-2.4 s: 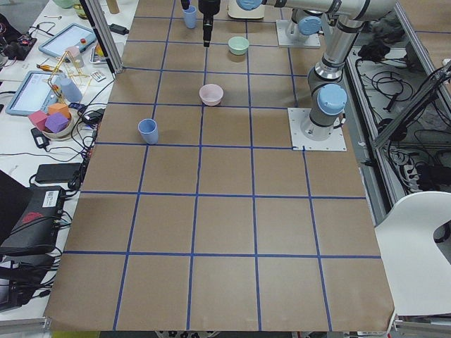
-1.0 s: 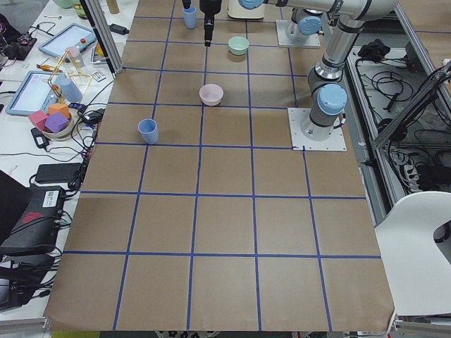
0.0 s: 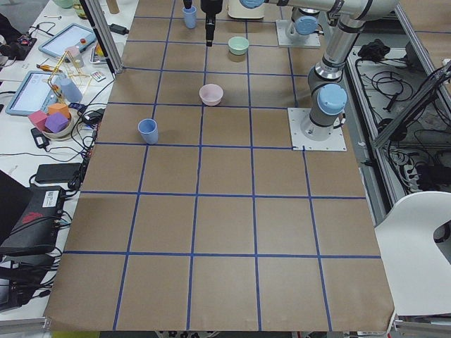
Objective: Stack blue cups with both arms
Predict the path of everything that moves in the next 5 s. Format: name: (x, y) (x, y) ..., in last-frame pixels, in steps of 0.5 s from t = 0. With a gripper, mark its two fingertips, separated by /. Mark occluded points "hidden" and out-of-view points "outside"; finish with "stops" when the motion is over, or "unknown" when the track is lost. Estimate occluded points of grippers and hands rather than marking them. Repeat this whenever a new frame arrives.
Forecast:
blue cup: (148, 132) (148, 132) (148, 132) (148, 132) (148, 132) (148, 132) (147, 129) (146, 125) (168, 85) (185, 60) (194, 61)
blue cup: (190, 17) (190, 17) hidden hidden (190, 17) (190, 17) (193, 10) (197, 1) hidden hidden hidden
robot's left gripper: (209, 47)/(210, 32) (210, 47)/(210, 32) (203, 59)/(205, 45) (174, 87)/(177, 73) (152, 115)/(159, 101) (147, 125)/(154, 112) (150, 128)/(153, 123) (150, 116)/(151, 115) (164, 75)/(164, 75) (191, 49)/(191, 49) (205, 54)/(205, 53)
robot's right gripper: outside outside outside (187, 8)/(186, 0) (192, 12)/(190, 6) (193, 14)/(192, 10) (192, 11)/(192, 11) outside outside stops

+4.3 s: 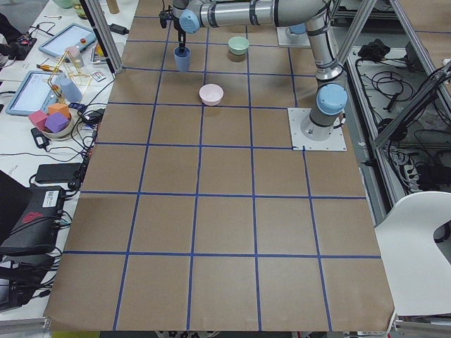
blue cup: (183, 59) (191, 60) (200, 61) (205, 62) stops
blue cup: hidden hidden hidden hidden hidden hidden (201, 35) (203, 40) (205, 45) (205, 48) (205, 51)
robot's left gripper: (182, 53)/(182, 52) (204, 53)/(204, 52) (203, 55)/(203, 50) (189, 48)/(188, 35) (203, 38)/(199, 24) (217, 41)/(213, 27) (207, 47)/(207, 33) stops
robot's right gripper: outside outside outside outside outside (206, 17)/(206, 17) (204, 32)/(204, 31) (205, 37)/(205, 37) (209, 39)/(209, 39) (208, 41)/(209, 38) (205, 38)/(207, 29)

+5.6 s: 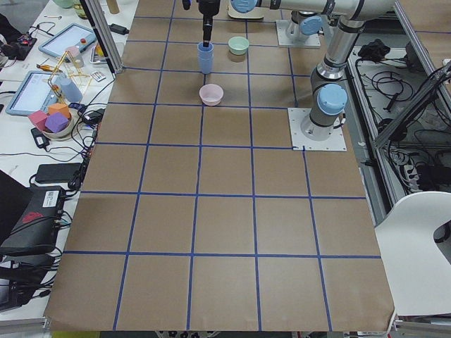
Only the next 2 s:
robot's right gripper: (200, 4)/outside outside outside outside outside

